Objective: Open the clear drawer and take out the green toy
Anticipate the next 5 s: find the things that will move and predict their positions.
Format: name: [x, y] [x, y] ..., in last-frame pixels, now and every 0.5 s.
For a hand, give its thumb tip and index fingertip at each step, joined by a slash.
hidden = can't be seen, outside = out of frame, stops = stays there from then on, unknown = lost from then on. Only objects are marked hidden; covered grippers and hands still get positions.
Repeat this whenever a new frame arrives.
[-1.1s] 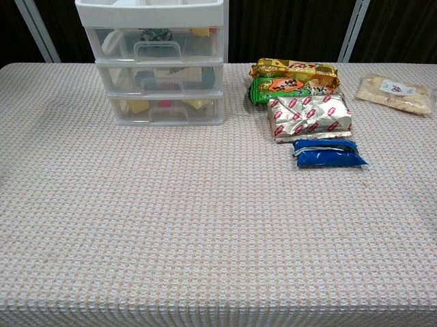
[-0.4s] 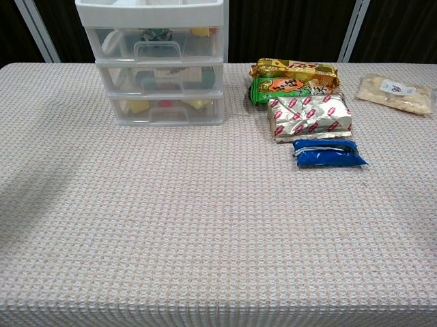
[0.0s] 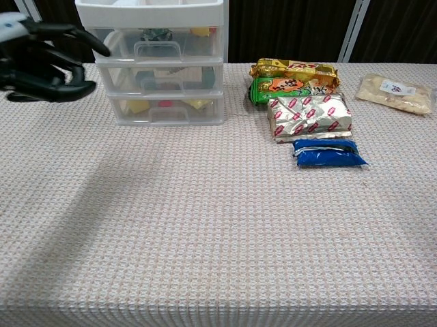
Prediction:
clear plastic drawer: [158, 41] [158, 41] [158, 41] [160, 39] [161, 40] [159, 44] [159, 44] [159, 44] [159, 44] [160, 48] [162, 61]
green toy tank: [156, 35] [156, 35] [156, 35] [158, 32] [158, 33] [156, 37] [156, 37] [156, 37] [156, 38] [156, 41] [156, 53]
yellow rubber duck: [200, 29] [200, 29] [200, 29] [202, 28] [202, 29] [201, 32] [201, 32] [201, 32] [202, 33] [202, 36] [204, 44]
left robot hand: [94, 85]/[109, 55] [169, 74]/[170, 52] [169, 65]/[169, 50] [173, 56]/[179, 46] [168, 59]/[179, 51] [157, 69]/[169, 58] [140, 62]/[154, 45] [122, 42]/[133, 14] [131, 53]/[142, 29] [134, 59]/[145, 44] [130, 77]/[144, 65]

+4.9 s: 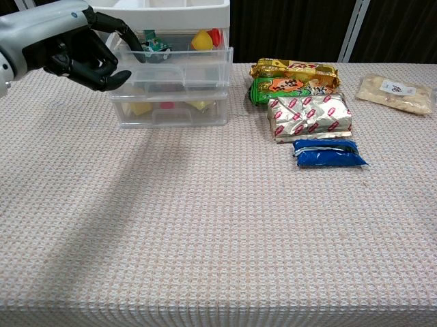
clear plastic drawer: [160, 59] [167, 71] [165, 61] [165, 71] stops
green toy tank: [155, 50] [158, 63] [158, 61] [158, 67] [158, 67] [158, 67] [158, 67] [156, 54] [181, 53] [219, 145] [231, 216]
yellow rubber duck: [202, 42] [209, 54] [208, 49] [207, 54] [206, 53] [206, 53] [206, 53] [206, 53] hidden [206, 53] [206, 53]
left robot hand: [130, 73]/[143, 61] [129, 93]/[147, 79] [129, 104]/[154, 61] [95, 83]/[131, 36] [115, 45]/[152, 10] [130, 73]/[170, 41] [140, 76]/[172, 54] [143, 64]/[172, 45] [160, 63]/[201, 40] [197, 146]/[244, 132] [189, 172]/[246, 154]

